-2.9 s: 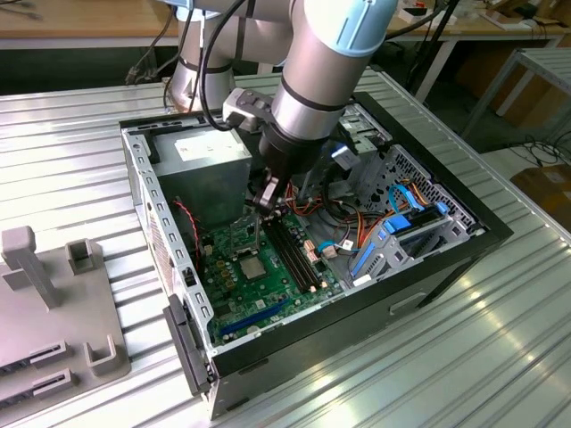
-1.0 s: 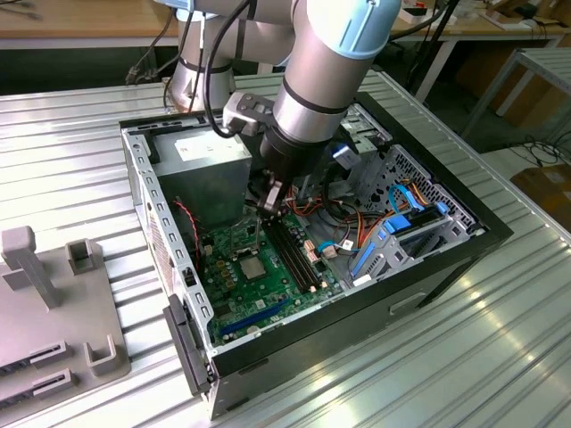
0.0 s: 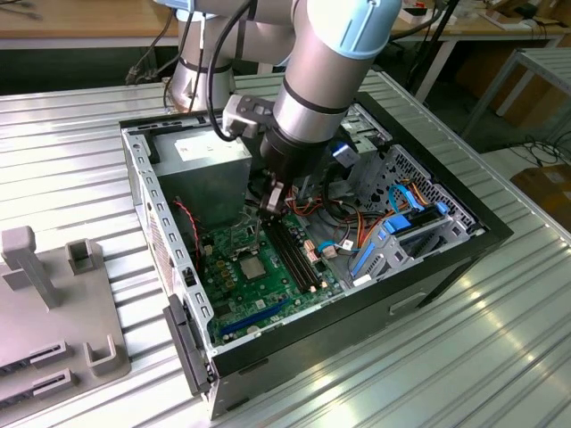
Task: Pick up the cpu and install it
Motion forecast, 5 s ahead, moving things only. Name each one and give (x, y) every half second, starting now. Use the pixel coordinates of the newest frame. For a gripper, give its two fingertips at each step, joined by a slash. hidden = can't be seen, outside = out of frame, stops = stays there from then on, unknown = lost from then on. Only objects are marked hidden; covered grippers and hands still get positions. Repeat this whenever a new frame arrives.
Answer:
metal CPU socket load plate: (244, 235) (245, 236) (245, 236) (245, 236) (245, 236) (245, 237) (245, 237) (245, 239) (246, 244) (251, 263) (252, 267)
gripper: (264, 216)/(264, 216) (265, 217)/(265, 218) (265, 218)/(265, 218) (265, 218)/(265, 218) (265, 218)/(265, 218) (265, 218)/(265, 218) (266, 220)/(266, 220) (268, 223)/(267, 223) (269, 226)/(269, 227) stops

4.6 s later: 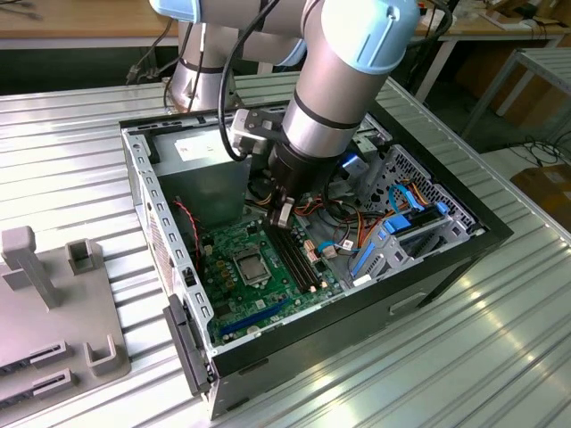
gripper: (271, 228)/(271, 229) (271, 228)/(271, 229) (271, 229)/(271, 229) (271, 229)/(271, 229) (271, 229)/(271, 229) (271, 229)/(271, 229) (267, 230)/(267, 230) (262, 231)/(262, 232) stops

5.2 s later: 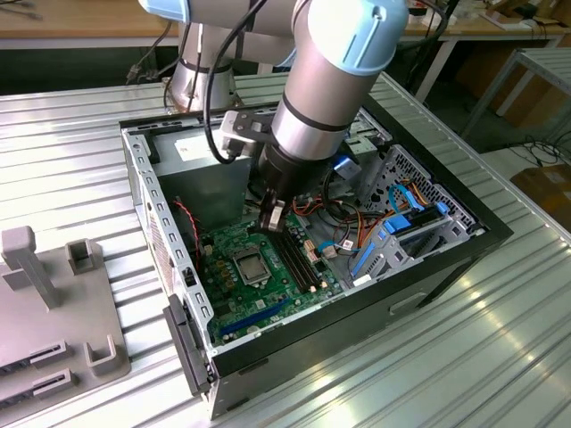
gripper: (263, 231)/(263, 231) (275, 226)/(275, 226) (275, 223)/(275, 223) (275, 220)/(275, 221) (272, 218)/(272, 218) (270, 215)/(270, 215) (267, 216)/(267, 217) (266, 217)/(266, 217) (267, 217)/(267, 218) (269, 220)/(268, 220) (269, 221)/(269, 222)

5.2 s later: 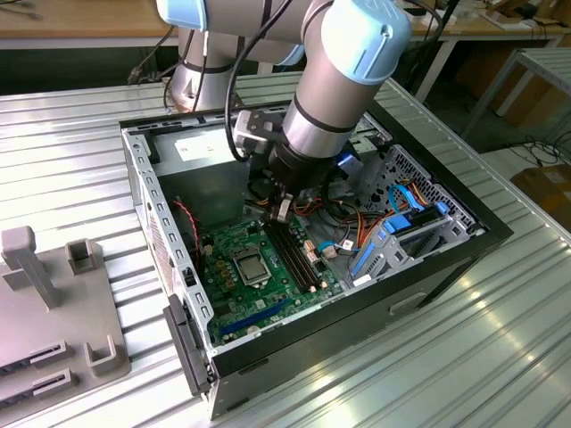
thin metal socket lever: (260, 232) (263, 236) (264, 238) (264, 239) (264, 240) (264, 240) (265, 241) stops
gripper: (269, 221)/(269, 222) (269, 228)/(269, 228) (271, 236)/(271, 236) (271, 238)/(271, 238) (272, 239)/(272, 239) (272, 240)/(272, 240) (272, 241)/(272, 242) (272, 243)/(272, 243) (272, 245)/(272, 245) stops

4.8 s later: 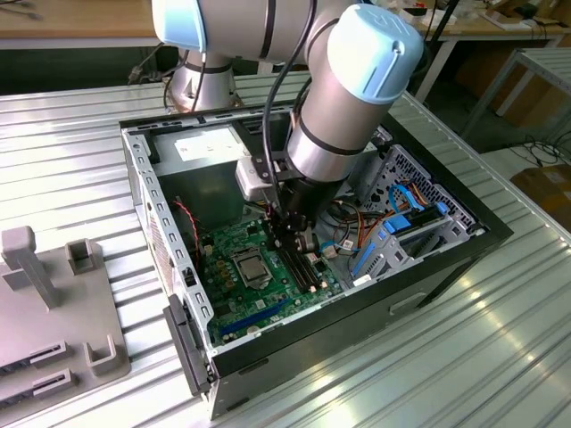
gripper: (274, 248)/(274, 248) (274, 249)/(274, 249) (274, 252)/(274, 252) (274, 254)/(274, 254) (274, 256)/(274, 256) (274, 258)/(274, 258) (274, 258)/(274, 258) (274, 259)/(274, 259) (275, 261)/(275, 262) stops

